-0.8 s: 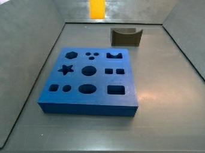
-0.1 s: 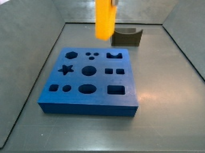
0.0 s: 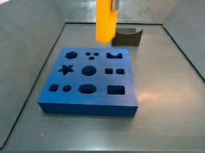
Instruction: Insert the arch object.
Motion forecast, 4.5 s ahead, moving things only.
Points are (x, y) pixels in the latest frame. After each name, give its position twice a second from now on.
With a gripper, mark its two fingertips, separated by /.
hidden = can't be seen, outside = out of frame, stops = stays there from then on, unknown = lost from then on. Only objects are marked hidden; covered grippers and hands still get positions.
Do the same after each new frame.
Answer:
yellow arch block: (106, 21) (111, 28) (116, 33) (117, 38) (116, 39) (119, 41) (118, 41) (116, 41) (114, 45) (113, 52)
gripper: (117, 9)/(102, 6) (118, 24)/(108, 19) (121, 29)/(115, 23) (118, 36)/(117, 30) (116, 37)/(116, 31) (118, 40)/(118, 34) (119, 40)/(119, 34) (114, 39)/(115, 33) (114, 43)/(113, 37) (113, 53)/(112, 47)

